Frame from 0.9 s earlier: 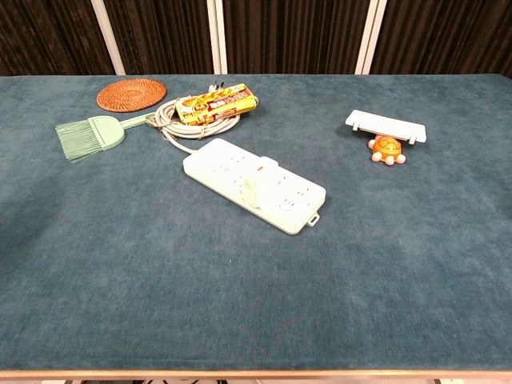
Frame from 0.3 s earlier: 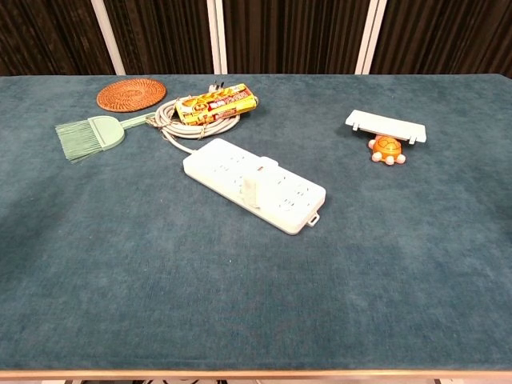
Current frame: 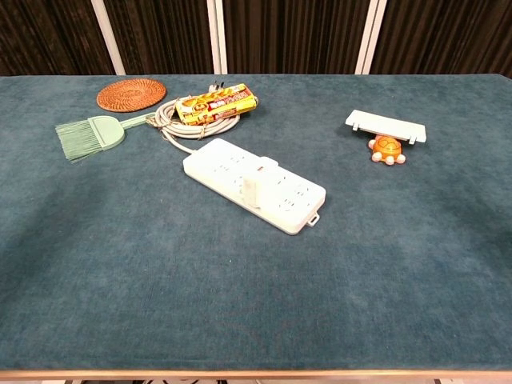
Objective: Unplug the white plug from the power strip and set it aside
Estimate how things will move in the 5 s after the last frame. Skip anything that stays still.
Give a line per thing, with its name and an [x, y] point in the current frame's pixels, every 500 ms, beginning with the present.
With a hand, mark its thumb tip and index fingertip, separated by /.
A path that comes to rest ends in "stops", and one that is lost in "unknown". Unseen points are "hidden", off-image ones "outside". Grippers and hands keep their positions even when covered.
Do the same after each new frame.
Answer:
left robot hand: outside [28, 150]/[67, 25] [121, 154]/[169, 47] [167, 165]/[219, 67] [192, 180]/[246, 87] [208, 189]/[262, 101] [211, 190]/[262, 105] [210, 190]/[262, 106] [219, 198]/[268, 124] [237, 206]/[276, 153] [248, 210]/[280, 168]
right robot hand: outside [478, 203]/[414, 145] [384, 233]/[327, 187] [346, 241]/[294, 201] [330, 245]/[281, 208] [322, 253]/[274, 216] [319, 245]/[274, 214] [323, 241]/[279, 206] [322, 242]/[281, 208] [325, 243]/[282, 210] [327, 244]/[283, 211]

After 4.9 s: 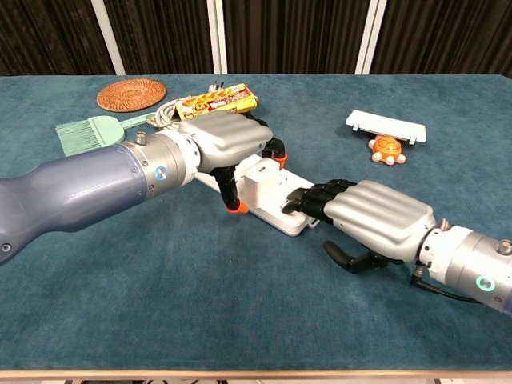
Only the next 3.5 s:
white plug: [262, 182] [262, 182] [263, 182] [266, 167] [224, 133] [166, 116] [89, 170] [74, 182]
left robot hand: [246, 210]/[280, 167] [252, 208]/[281, 171] [254, 206]/[282, 170] [258, 193]/[284, 154] [219, 160]/[245, 118] [163, 145]/[187, 101] [74, 182]/[99, 122] outside
right robot hand: [326, 244]/[283, 210] [327, 245]/[284, 211] [327, 246]/[284, 211] [326, 249]/[284, 213] [343, 194]/[298, 147] [387, 129]/[341, 70] [493, 108]/[468, 46] outside

